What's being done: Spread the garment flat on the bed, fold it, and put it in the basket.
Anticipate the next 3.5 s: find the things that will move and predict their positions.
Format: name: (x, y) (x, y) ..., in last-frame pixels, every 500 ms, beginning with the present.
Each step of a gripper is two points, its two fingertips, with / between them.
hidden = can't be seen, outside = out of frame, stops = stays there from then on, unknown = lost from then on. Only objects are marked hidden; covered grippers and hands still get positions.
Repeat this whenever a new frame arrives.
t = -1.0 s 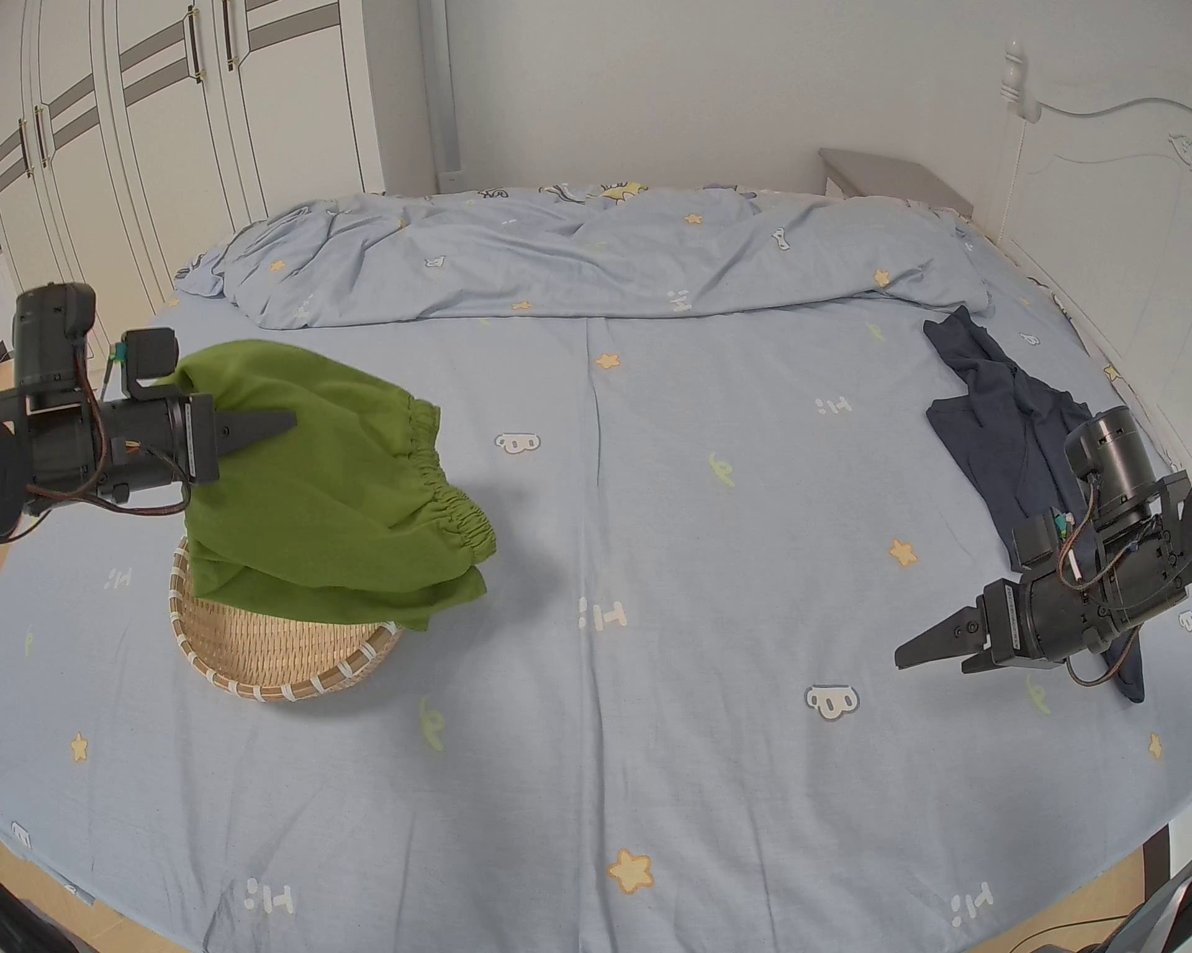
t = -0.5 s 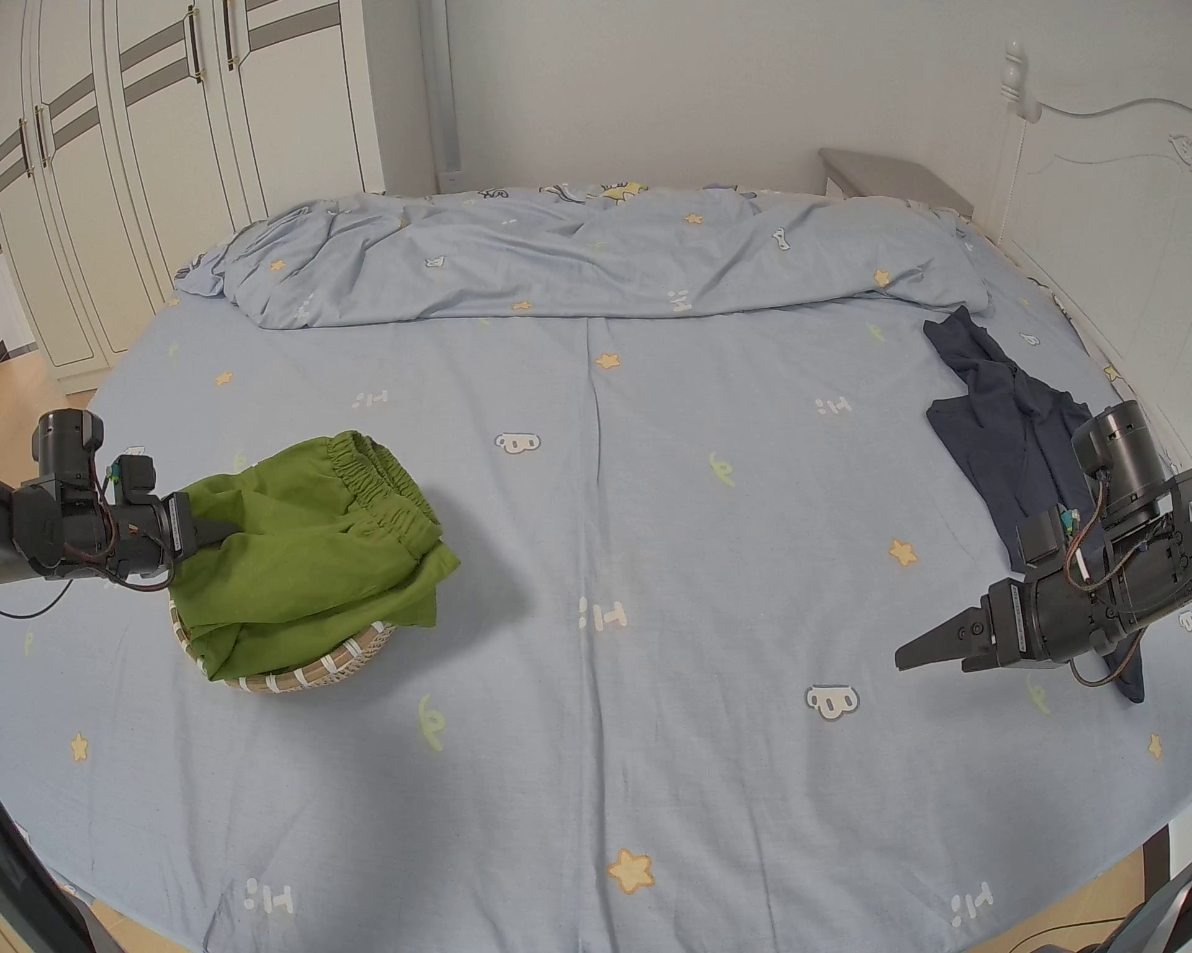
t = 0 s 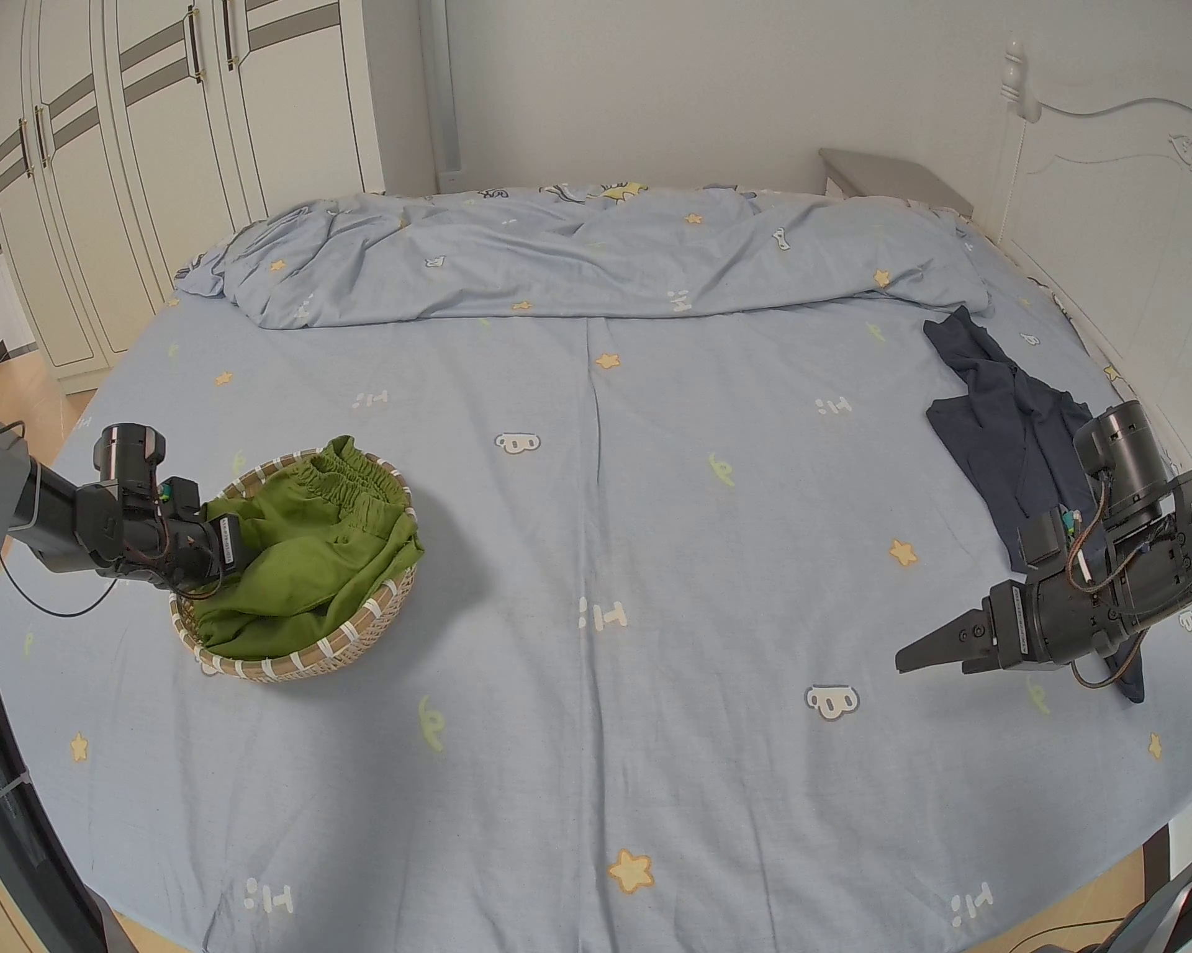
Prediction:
robot's left gripper: (260, 558)/(265, 556) (241, 557)/(294, 537) (183, 526)/(248, 509) (108, 543)/(176, 537) (79, 739)/(154, 794) (131, 843)/(217, 926) (66, 812)/(152, 863) (64, 810)/(150, 856)
robot's right gripper: (901, 663)/(965, 666) (901, 662)/(966, 666) (908, 655)/(971, 659) (1014, 634)/(1061, 602) (1106, 768)/(1147, 690) (1101, 845)/(1155, 765) (1106, 800)/(1172, 743) (1093, 810)/(1161, 765)

